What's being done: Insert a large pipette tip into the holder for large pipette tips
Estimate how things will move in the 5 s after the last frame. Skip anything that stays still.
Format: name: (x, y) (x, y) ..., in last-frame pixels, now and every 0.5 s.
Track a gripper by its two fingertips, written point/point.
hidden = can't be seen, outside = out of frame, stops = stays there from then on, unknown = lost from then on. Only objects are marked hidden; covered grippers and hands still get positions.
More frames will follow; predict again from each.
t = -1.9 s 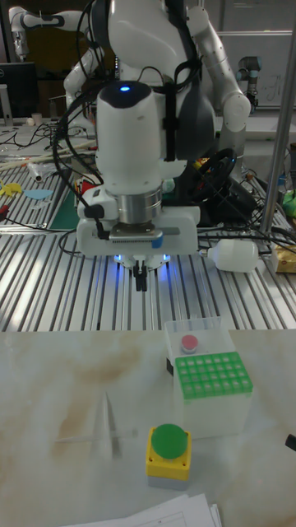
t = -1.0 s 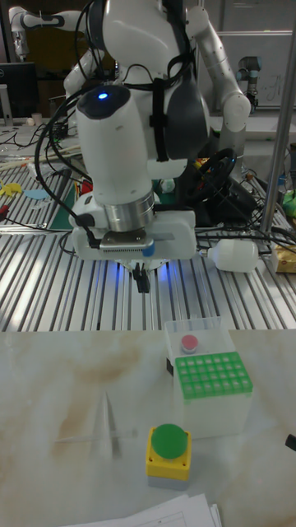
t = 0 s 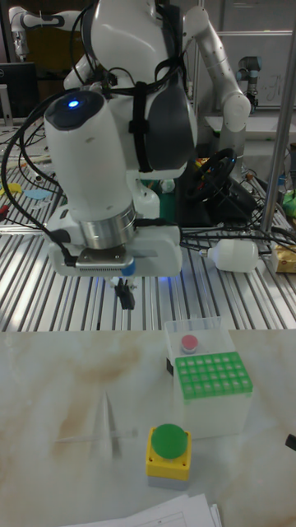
robot gripper: (125, 309)/(131, 309) (121, 312)/(127, 312) (117, 314)/(123, 315) (116, 313)/(122, 314) (115, 314)/(121, 315) (115, 323)/(121, 324) (111, 340)/(117, 341) (108, 357)/(114, 358) (106, 373)/(112, 374) (104, 389)/(110, 390) (103, 402)/(109, 402)

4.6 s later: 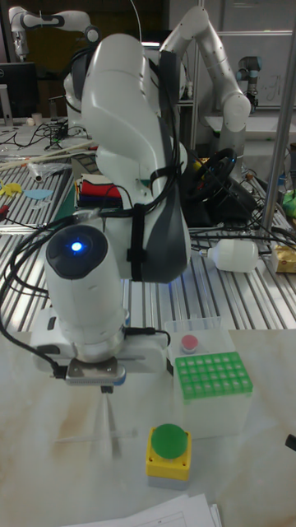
robot gripper: (104, 392)/(110, 393) (102, 404)/(108, 405) (101, 416)/(107, 417) (101, 416)/(107, 417) (101, 416)/(108, 416) (102, 416)/(108, 417) (104, 417)/(110, 418) (105, 426)/(111, 426) (106, 434)/(112, 434) (107, 441)/(113, 441) (108, 443)/(114, 443)

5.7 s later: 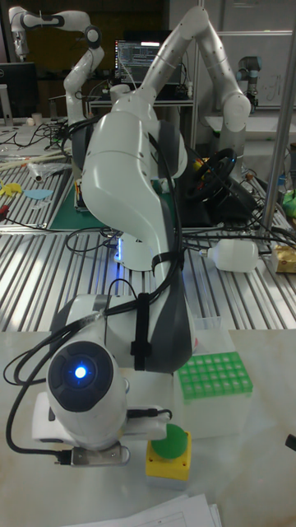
robot gripper: (107, 445)/(115, 445) (99, 445)/(123, 445) (91, 445)/(130, 445) (89, 447)/(134, 447) (92, 451)/(136, 450) (92, 451)/(136, 450) (93, 451)/(136, 450) (94, 452)/(135, 450) (95, 452)/(134, 451) (104, 452)/(126, 451) (110, 451)/(119, 450)

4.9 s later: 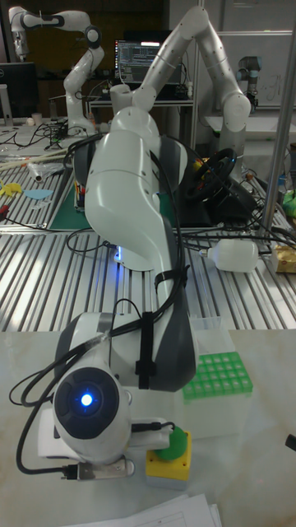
large clear pipette tip: hidden hidden hidden hidden hidden (109, 398) (109, 389) (109, 376) (111, 368) (113, 360) (118, 355)
robot gripper: (111, 452)/(119, 451) (109, 448)/(117, 448) (106, 442)/(115, 442) (102, 433)/(111, 434) (98, 423)/(107, 426) (94, 414)/(102, 418) (90, 400)/(99, 406) (88, 385)/(97, 392) (90, 376)/(99, 384) (92, 368)/(101, 376) (96, 362)/(105, 371)

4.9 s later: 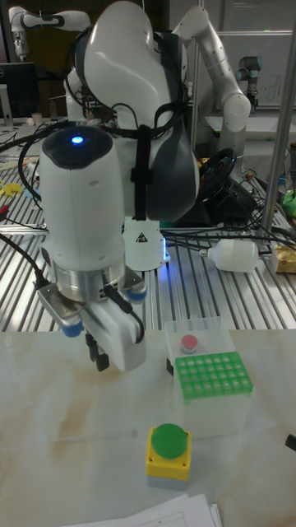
large clear pipette tip: (115, 354) (129, 359) (143, 365) (154, 369) (159, 370) (164, 371) (168, 370) (170, 369) (171, 368) (171, 367) (172, 366)
robot gripper: (94, 361)/(103, 370) (106, 366)/(115, 375) (119, 371)/(128, 380) (129, 375)/(138, 383) (131, 376)/(141, 385) (134, 375)/(144, 384) (137, 372)/(147, 381) (138, 371)/(148, 380) (139, 370)/(150, 378) (140, 368)/(150, 376) (141, 366)/(151, 374)

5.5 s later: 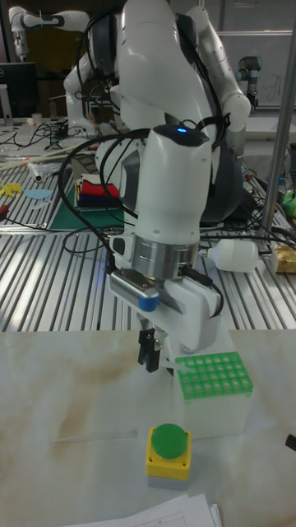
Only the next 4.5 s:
large clear pipette tip: (172, 365) (172, 363) (172, 361) (172, 360) (172, 359) stops
pipette tip box with green rack: (210, 382) (210, 382) (210, 381) (211, 380) (211, 379) (212, 377) stops
robot gripper: (142, 364)/(152, 371) (142, 361)/(152, 369) (142, 358)/(152, 366) (143, 357)/(152, 364) (144, 356)/(154, 364) stops

